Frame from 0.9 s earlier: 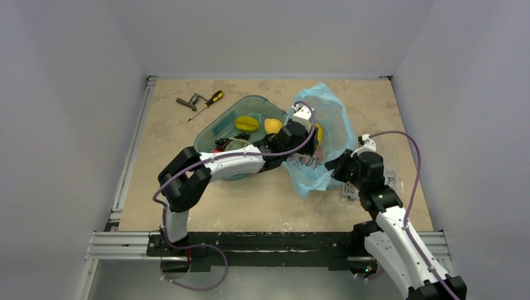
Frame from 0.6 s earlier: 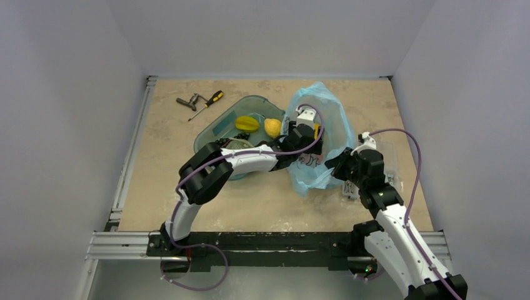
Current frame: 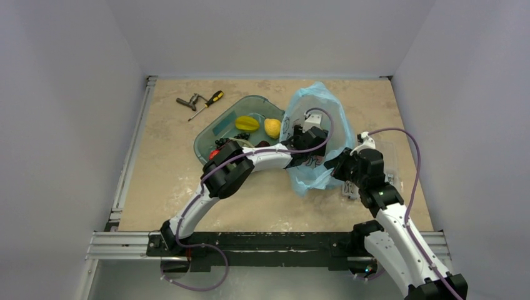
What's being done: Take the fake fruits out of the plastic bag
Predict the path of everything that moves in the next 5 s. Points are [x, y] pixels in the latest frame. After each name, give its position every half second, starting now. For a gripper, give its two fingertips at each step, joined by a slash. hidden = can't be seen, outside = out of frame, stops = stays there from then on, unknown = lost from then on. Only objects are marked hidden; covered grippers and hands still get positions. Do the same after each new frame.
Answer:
light blue plastic bag: [318, 138] [318, 138] [318, 138] [318, 138] [317, 138] [317, 138] [317, 138] [317, 134] [322, 116] [335, 95] [340, 95]
oblong yellow fake mango: hidden hidden [317, 139] [319, 151] [272, 120] hidden hidden [256, 136] stops
robot's left gripper: [306, 142]/[322, 144] [311, 139]/[320, 140] [305, 144]/[316, 148] [305, 153]/[313, 160] [256, 127]/[268, 135] [242, 118]/[255, 119] [246, 126]/[258, 124] [241, 131]/[263, 127] [230, 129]/[256, 125] [217, 141]/[242, 143] [194, 147]/[218, 156]
robot's right gripper: [326, 163]/[326, 163] [326, 162]/[326, 162] [326, 162]/[326, 162] [327, 160]/[327, 160] [327, 160]/[327, 160] [328, 161]/[328, 161] [328, 161]/[328, 161] [327, 157]/[327, 157] [339, 125]/[339, 125] [344, 105]/[348, 108] [360, 101]/[385, 111]

